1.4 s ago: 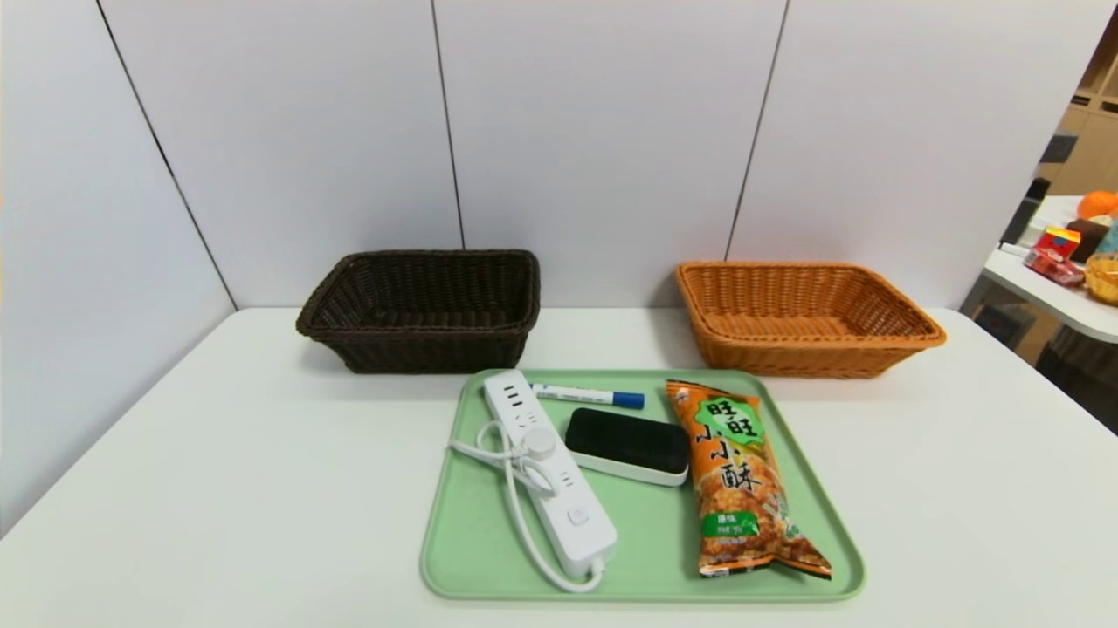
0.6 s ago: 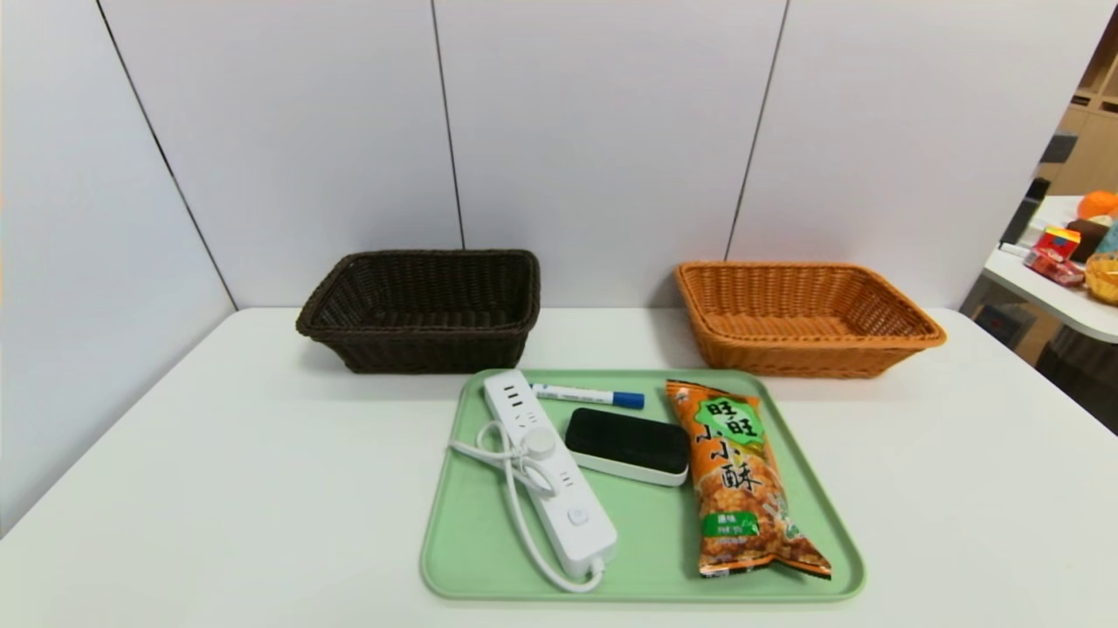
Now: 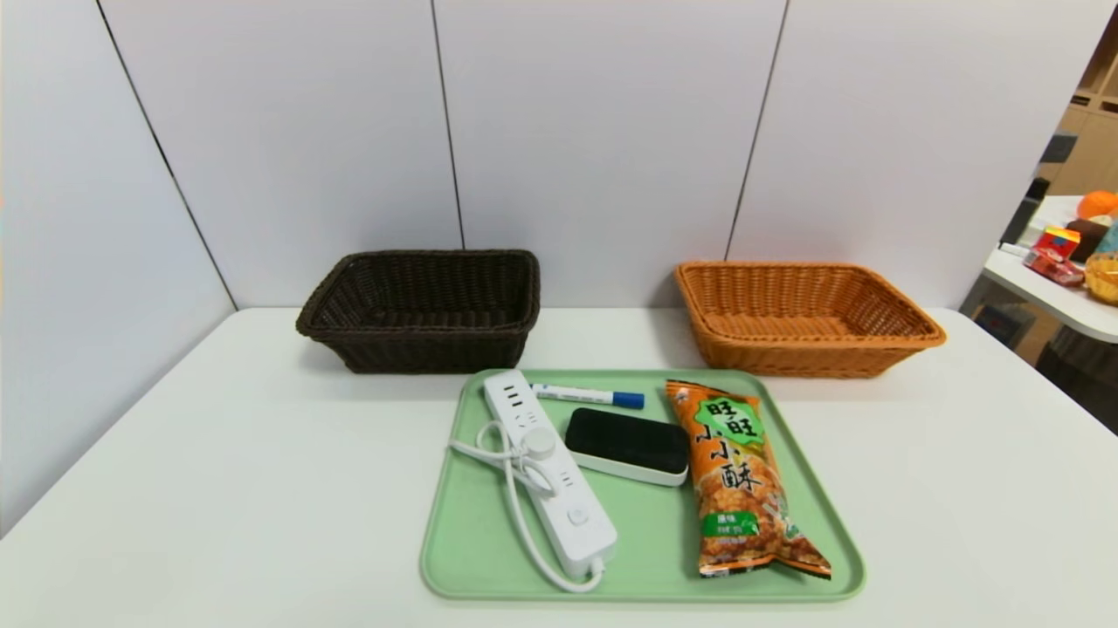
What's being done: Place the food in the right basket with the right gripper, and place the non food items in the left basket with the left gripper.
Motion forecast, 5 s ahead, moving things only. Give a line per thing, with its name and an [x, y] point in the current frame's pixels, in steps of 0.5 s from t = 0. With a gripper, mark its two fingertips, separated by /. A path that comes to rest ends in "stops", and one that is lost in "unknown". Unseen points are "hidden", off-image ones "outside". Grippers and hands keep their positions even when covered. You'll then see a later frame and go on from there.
robot's left gripper: outside outside outside/[27, 308] [36, 320]/[151, 329] [97, 352]/[206, 356] [122, 375]/[230, 381] [127, 382]/[234, 389] [127, 386]/[234, 392] [125, 390]/[232, 397] stops
robot's right gripper: outside outside outside [1102, 316]/outside [1000, 340]/[1072, 307] [934, 359]/[1012, 329] [857, 385]/[938, 358] [796, 384]/[886, 365] [759, 381]/[854, 365] [744, 387]/[846, 380] [724, 378]/[830, 382]

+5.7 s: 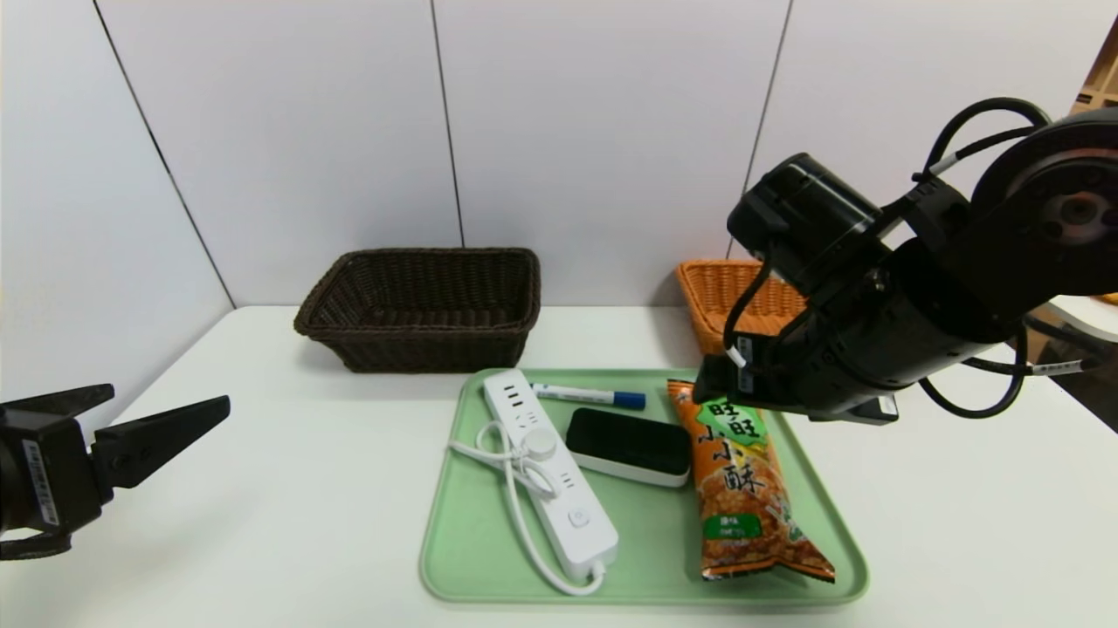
robot's left gripper: [115, 395]/[224, 402] [113, 400]/[223, 408] [112, 405]/[222, 412] [116, 408]/[225, 416] [187, 385]/[287, 397] [236, 394]/[330, 409] [240, 398]/[333, 413] [240, 398]/[333, 414] stops
robot's right gripper: [708, 401]/[814, 413] [707, 410]/[810, 422] [715, 423]/[817, 434] [702, 420]/[799, 431] [698, 426]/[795, 435] [693, 428]/[788, 436] [701, 434]/[796, 442] [702, 428]/[793, 436] [694, 420]/[782, 426] stops

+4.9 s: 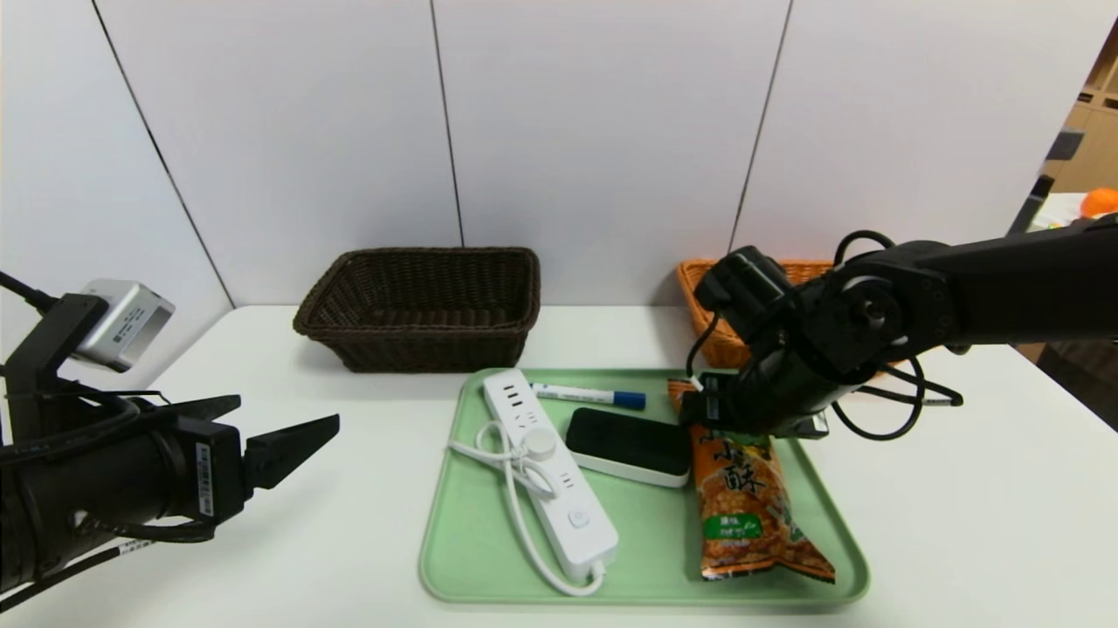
orange snack bag: [741, 478] [747, 477] [756, 476] [759, 461] [766, 441] [776, 396] [790, 317] [801, 248] [804, 218] [809, 227] [813, 236]
robot's right gripper: [691, 426]/[777, 431] [703, 427]/[765, 431] [722, 428]/[746, 429] [726, 408]/[749, 408] [733, 385]/[756, 385] [741, 338]/[764, 338] [760, 275]/[783, 274] [780, 204]/[803, 204] [786, 176]/[807, 175] [788, 189]/[807, 188] [800, 203]/[819, 202]

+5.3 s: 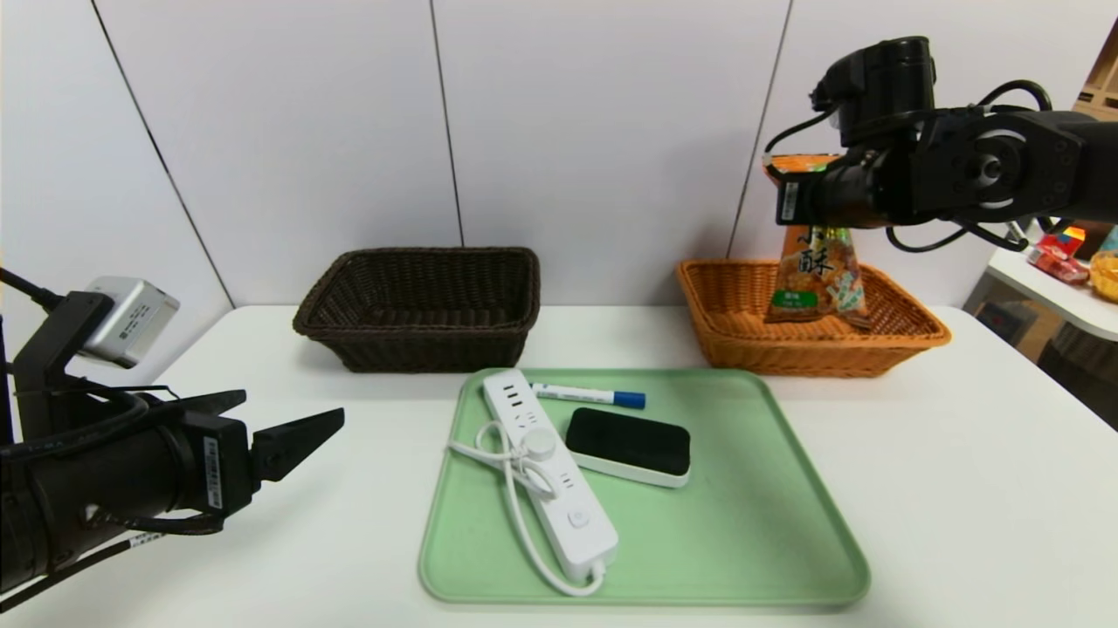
orange snack bag: [816, 241] [809, 238] [803, 236] [810, 234] [818, 233] [827, 232] [818, 259] [808, 286] [819, 290] [828, 293] [821, 299]
robot's left gripper: [245, 400]/[338, 415] [245, 399]/[338, 414] [245, 400]/[337, 415] [246, 405]/[338, 420] [246, 413]/[337, 429] [251, 408]/[342, 424] [256, 412]/[346, 428] [256, 418]/[345, 435] stops
robot's right gripper: [806, 207]/[826, 207] [770, 208]/[788, 207] [779, 205]/[793, 201] [803, 226]/[810, 216] [827, 222]/[833, 206] [809, 233]/[812, 217] [783, 271]/[786, 256] [788, 293]/[789, 278] [801, 292]/[803, 278] stops

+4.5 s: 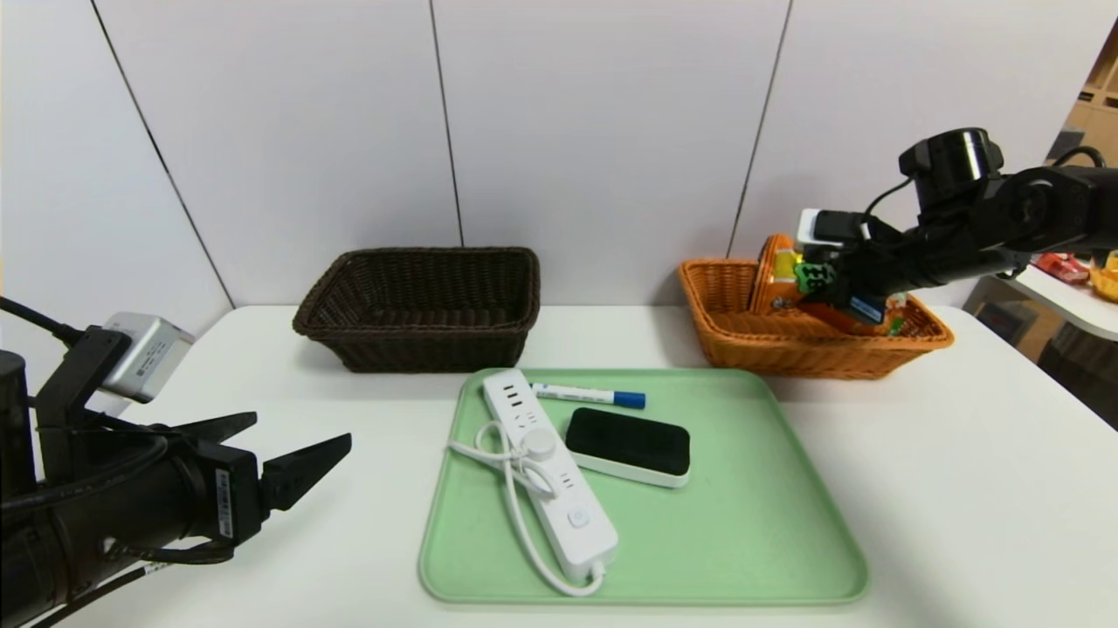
orange snack bag: [828, 293] [821, 299] [813, 304] [803, 310] [793, 316] stops
robot's left gripper: [257, 422]/[346, 440] [255, 424]/[345, 442] [254, 428]/[344, 446] [254, 428]/[344, 446] [255, 424]/[344, 442] [254, 430]/[343, 448] [252, 430]/[341, 449] [249, 432]/[338, 451] [248, 432]/[338, 451] [246, 436]/[336, 456] [296, 403]/[374, 448]
robot's right gripper: [806, 296]/[809, 282] [802, 300]/[805, 286] [803, 316]/[810, 280] [804, 322]/[814, 268] [821, 296]/[837, 230] [857, 250]/[888, 164] [889, 186]/[957, 99] [887, 184]/[972, 140] [852, 268]/[945, 239] [835, 364]/[925, 327] [832, 415]/[917, 367]

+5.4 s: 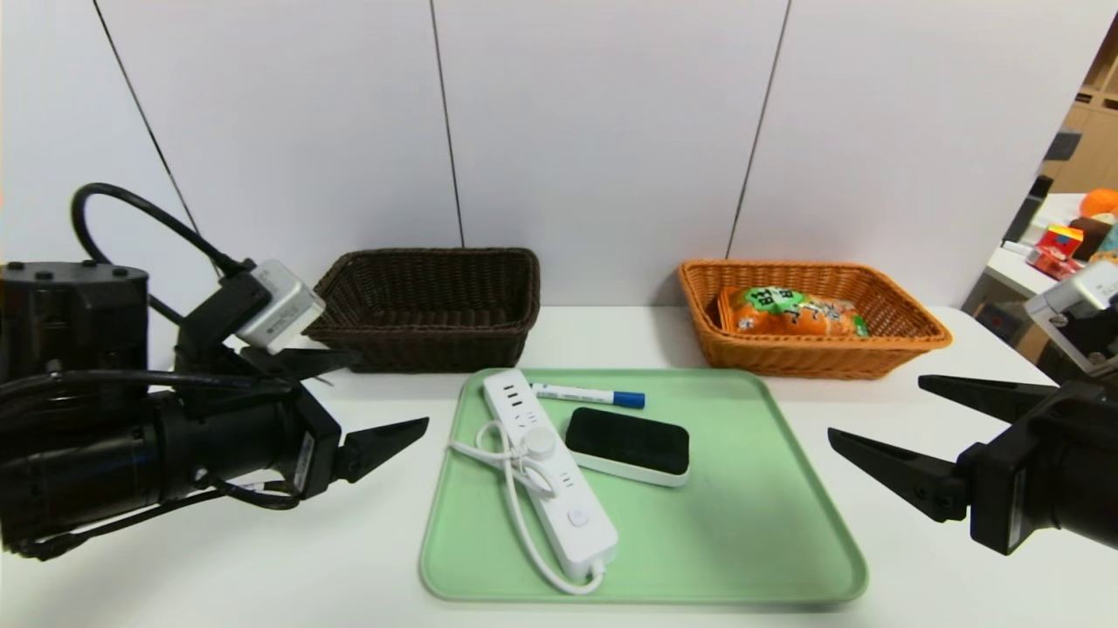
white power strip: [545, 476] [545, 476] [545, 476] [545, 476] [545, 476] [545, 476] [548, 476] [552, 475] [567, 459] [562, 437] [562, 419]
robot's left gripper: [359, 364]/[424, 423] [418, 392]/[463, 466] [438, 419]/[470, 507] [450, 434]/[473, 528] [469, 413]/[493, 496] [483, 421]/[506, 501] [490, 423]/[514, 498] [493, 436]/[509, 484] [498, 451]/[500, 457] [497, 433]/[499, 439] [494, 415]/[496, 421]
robot's right gripper: [839, 439]/[923, 387] [832, 448]/[914, 392] [826, 455]/[907, 397] [825, 459]/[904, 399] [821, 466]/[900, 404] [818, 471]/[897, 408] [814, 479]/[892, 414] [813, 483]/[890, 417] [812, 487]/[888, 420] stops

